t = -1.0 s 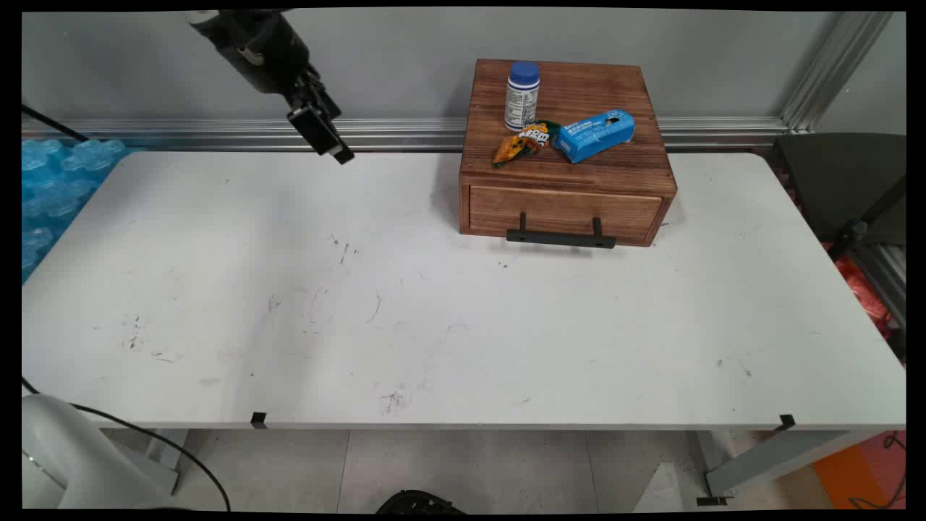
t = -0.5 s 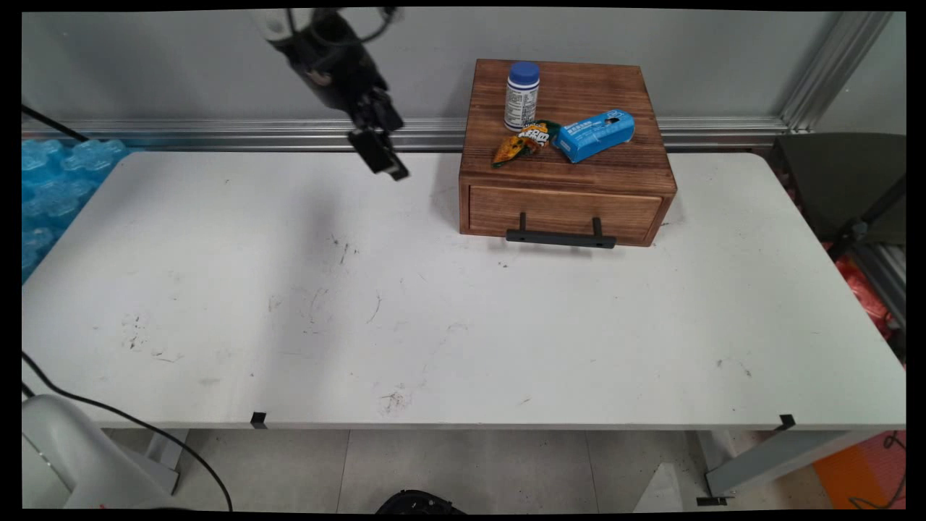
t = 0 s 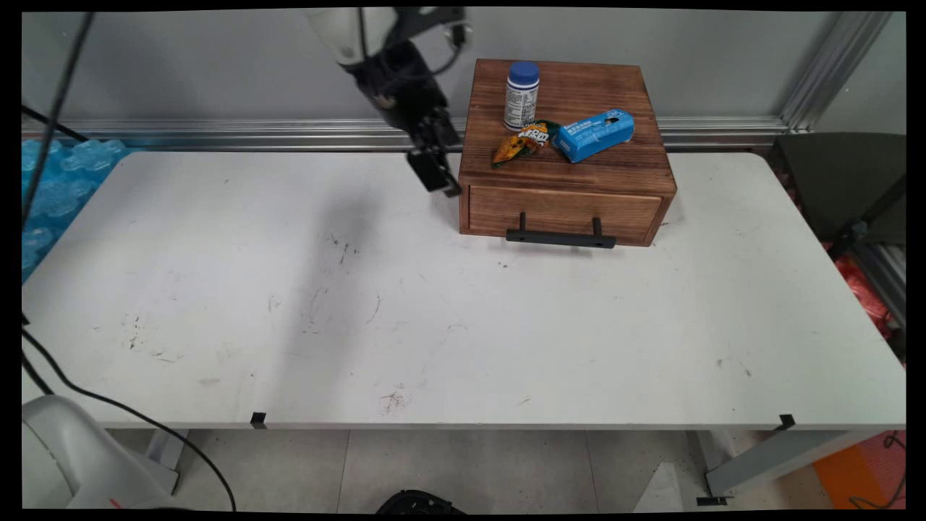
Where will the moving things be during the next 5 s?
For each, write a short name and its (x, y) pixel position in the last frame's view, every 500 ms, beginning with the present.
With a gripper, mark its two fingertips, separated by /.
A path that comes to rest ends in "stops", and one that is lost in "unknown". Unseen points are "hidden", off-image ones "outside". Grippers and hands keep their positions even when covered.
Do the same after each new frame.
wooden drawer with black handle: (561, 174) (561, 174) (561, 174) (561, 174) (561, 174) (561, 178) (561, 188) (563, 203) (564, 223) (565, 241) (567, 257)
black robot gripper: (454, 192)/(434, 187) (498, 218)/(479, 211) (528, 247)/(513, 236) (539, 266)/(529, 241) (545, 280)/(537, 239) (548, 293)/(540, 243) (547, 311)/(540, 258) (542, 334)/(536, 278) (539, 364)/(533, 305) (537, 394)/(532, 330) (536, 423)/(531, 354)

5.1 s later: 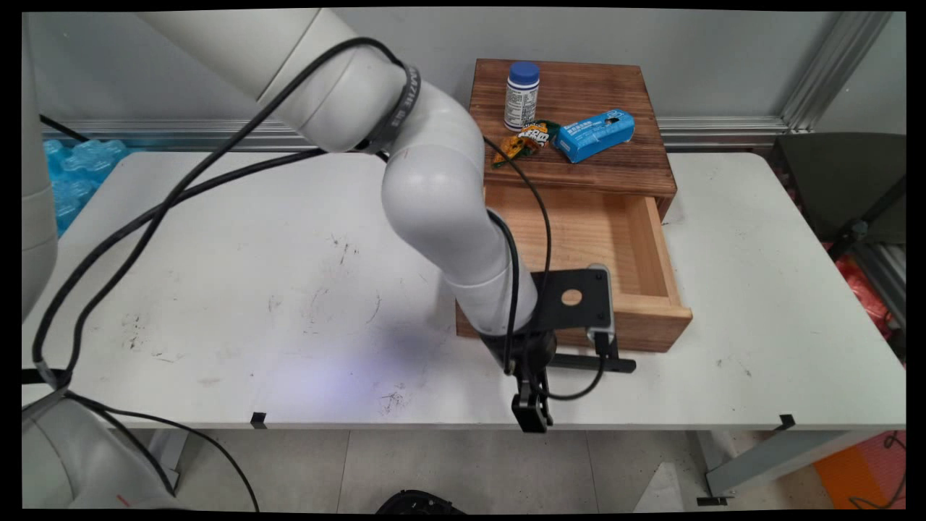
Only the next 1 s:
wooden drawer with black handle: (567, 259) (569, 276) (570, 292)
black robot gripper: (535, 427)/(531, 357) (534, 457)/(530, 382) (532, 486)/(530, 407)

